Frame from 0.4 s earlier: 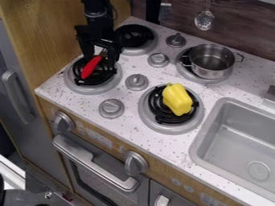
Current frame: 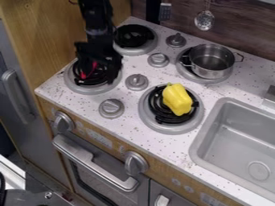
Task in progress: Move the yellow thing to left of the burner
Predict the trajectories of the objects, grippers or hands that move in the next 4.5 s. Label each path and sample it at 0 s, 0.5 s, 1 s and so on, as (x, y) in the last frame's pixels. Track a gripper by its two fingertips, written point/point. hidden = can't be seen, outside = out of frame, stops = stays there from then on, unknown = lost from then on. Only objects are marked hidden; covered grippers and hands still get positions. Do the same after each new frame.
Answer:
yellow bell pepper: (177, 99) (177, 99) (177, 99) (176, 99) (175, 99) (173, 99) (161, 82) (142, 67) (130, 66) (128, 64)
black robot gripper: (86, 74)/(110, 83) (123, 80)/(150, 87) (159, 86)/(190, 90) (171, 93)/(201, 95) (165, 99)/(194, 102) (159, 106)/(187, 110) (147, 88)/(172, 94) (129, 70)/(151, 79) (117, 72)/(139, 77) (115, 72)/(138, 74)

